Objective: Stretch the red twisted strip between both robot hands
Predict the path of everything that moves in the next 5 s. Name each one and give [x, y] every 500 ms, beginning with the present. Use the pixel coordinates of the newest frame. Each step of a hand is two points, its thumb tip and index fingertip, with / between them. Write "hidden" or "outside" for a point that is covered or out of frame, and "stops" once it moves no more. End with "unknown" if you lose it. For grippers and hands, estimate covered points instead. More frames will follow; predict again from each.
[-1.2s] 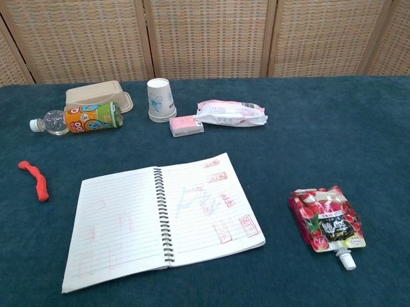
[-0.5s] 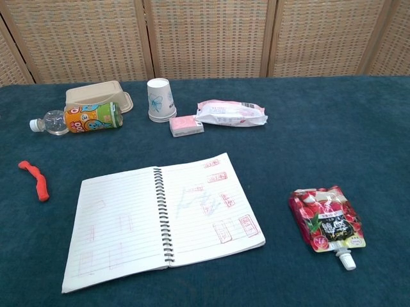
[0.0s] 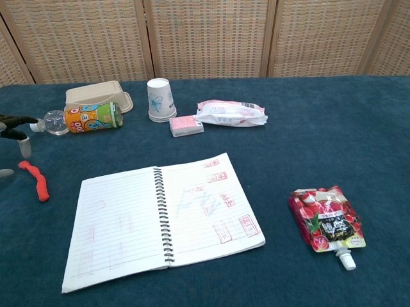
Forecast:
red twisted clay strip: [37, 178] [38, 179] [39, 177] [52, 163] [109, 136] [191, 110] [245, 90] [240, 86] [240, 86] [242, 87] [237, 86]
left robot hand: [13, 171]/[27, 157] [28, 171]/[36, 163] [30, 170]/[34, 164] [41, 158]/[44, 151] [98, 136]/[99, 128] [178, 119]/[178, 111] [233, 106]/[231, 99] [230, 103]/[227, 97] [231, 104]/[227, 97] [232, 105]/[229, 98] [231, 102]/[228, 95]
right robot hand: outside outside outside outside outside [401, 91]/[353, 47] [379, 95]/[331, 49] [344, 101]/[304, 58] [299, 89]/[275, 65] [276, 86]/[261, 76] [263, 84]/[247, 74]

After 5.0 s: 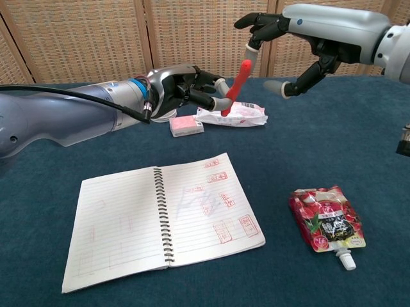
red twisted clay strip: [237, 86] [242, 90] [243, 87] [243, 86] [244, 85] [244, 85] [245, 85] [244, 81] [245, 79] [248, 83] [319, 93]
left robot hand: [231, 102]/[228, 95] [234, 107]/[231, 101] [235, 106]/[231, 99] [235, 105]/[232, 98] [236, 104]/[233, 98] [236, 105]/[233, 98] [236, 106]/[233, 99] [236, 105]/[232, 99] [231, 100]/[227, 93] [206, 87]/[203, 82] [155, 66]/[153, 61]
right robot hand: [263, 84]/[247, 74] [262, 81]/[246, 72] [258, 83]/[241, 73] [253, 85]/[237, 73] [247, 87]/[233, 72] [248, 86]/[237, 77] [251, 85]/[242, 80] [250, 80]/[242, 81] [254, 77]/[244, 81] [277, 80]/[265, 86] [327, 77]/[317, 98]

